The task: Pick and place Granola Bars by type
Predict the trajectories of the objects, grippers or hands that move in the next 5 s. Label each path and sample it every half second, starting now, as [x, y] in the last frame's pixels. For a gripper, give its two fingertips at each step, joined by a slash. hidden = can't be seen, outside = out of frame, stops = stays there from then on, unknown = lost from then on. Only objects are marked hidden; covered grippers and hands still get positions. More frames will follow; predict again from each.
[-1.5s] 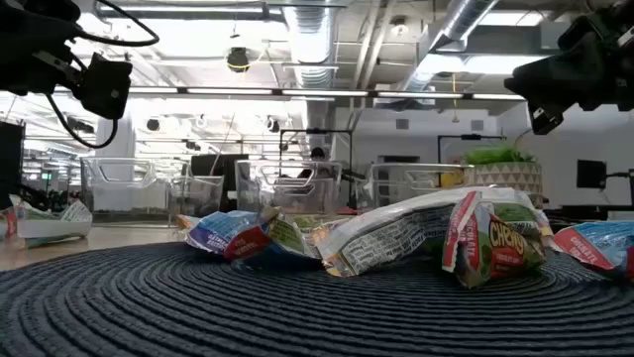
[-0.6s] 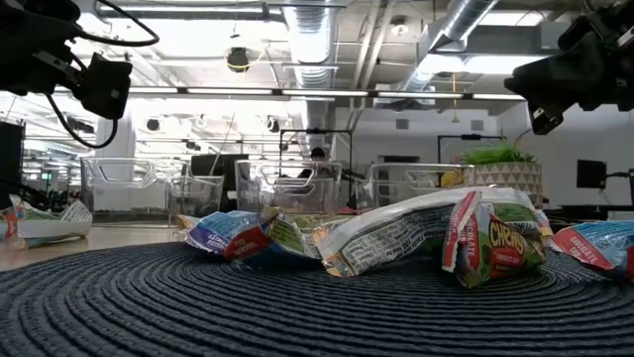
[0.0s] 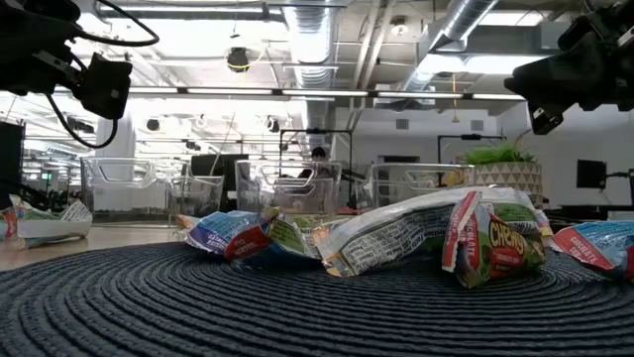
robot's left gripper: [127, 68]/[71, 32] [127, 68]/[71, 32] [120, 78]/[79, 20] [116, 82]/[89, 20] [133, 101]/[114, 53] [126, 135]/[117, 100] [104, 152]/[110, 127] [62, 165]/[76, 149] [55, 175]/[87, 168] [50, 213]/[89, 210] [42, 237]/[81, 241]

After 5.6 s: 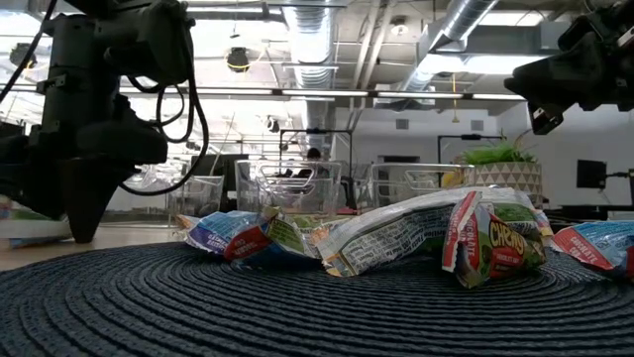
granola bar in white and blue wrapper: [42, 226] [50, 225] [51, 225] [86, 194] [121, 163] [157, 132] [204, 61] [217, 62] [202, 79] [179, 93] [162, 123]
robot's left gripper: [48, 241]/[75, 245] [57, 243]/[69, 244] [61, 243]/[71, 244] [64, 244]/[72, 244] [101, 220]/[108, 218] [186, 143]/[193, 137] [235, 59]/[240, 50] [235, 68]/[240, 61] [206, 84]/[211, 79] [178, 86]/[183, 83] [175, 121]/[180, 121]

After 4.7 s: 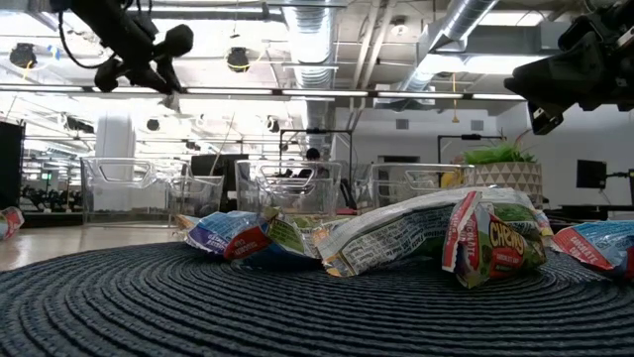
granola bar in white and blue wrapper: [170, 98] [157, 140] [160, 154] [157, 167] [160, 177] [165, 178] [183, 210] [182, 216] stops
robot's left gripper: [176, 95]/[181, 92] [172, 140]/[175, 141] [163, 163]/[160, 165] [166, 170]/[163, 173] [173, 183]/[170, 185] [180, 184]/[177, 187] [180, 183]/[176, 188] [183, 170]/[178, 176] [188, 122]/[189, 125] [194, 91]/[199, 80] [175, 67]/[179, 48]

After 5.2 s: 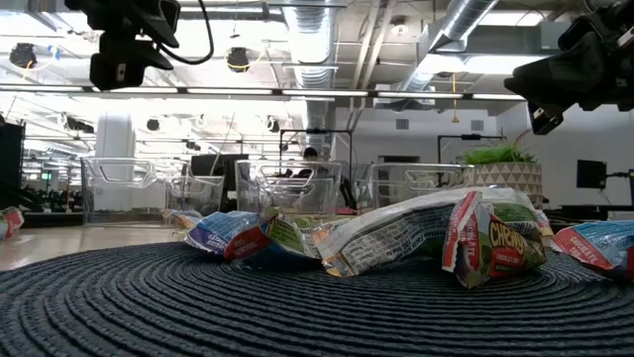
granola bar in blue and orange wrapper: [202, 229] [202, 229] [202, 229] [202, 229] [202, 229] [202, 229] [202, 229] [194, 229] [191, 223] [210, 196] [249, 108]
robot's left gripper: [174, 65]/[177, 46] [202, 80]/[203, 60] [223, 139]/[233, 123] [215, 195]/[228, 188] [208, 209]/[224, 202] [199, 213]/[234, 198] [204, 227]/[238, 213] [205, 246]/[236, 236] [209, 243]/[224, 238] [237, 201]/[245, 196] [277, 109]/[283, 101]

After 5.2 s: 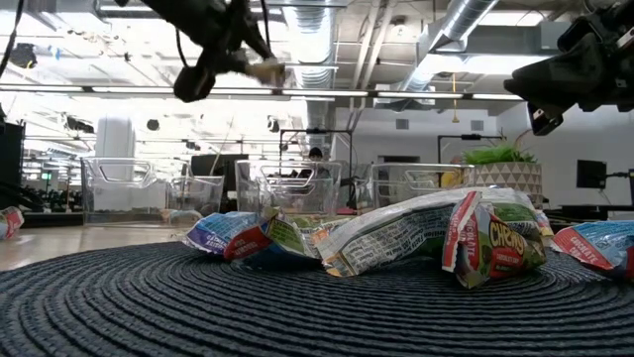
granola bar in blue and orange wrapper: [265, 72] [251, 80] [230, 87] [185, 97] [165, 113] [163, 149] [166, 176] [169, 183] [165, 198] [162, 213] [161, 216]
robot's left gripper: [279, 79]/[284, 70] [267, 69]/[272, 61] [228, 85]/[234, 79] [170, 87]/[176, 83] [155, 101]/[161, 98] [153, 144]/[160, 141] [156, 166]/[163, 164] [158, 170]/[165, 167] [159, 169]/[167, 167] [160, 169]/[175, 164] [195, 149]/[207, 140]

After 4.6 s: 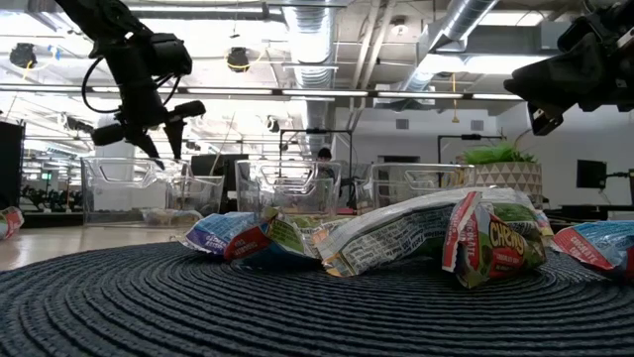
robot's left gripper: [165, 168]/[179, 162] [201, 142]/[213, 133] [249, 85]/[257, 72] [261, 41]/[262, 19] [191, 62]/[188, 37] [151, 79]/[146, 54] [58, 126]/[65, 109] outside outside outside outside

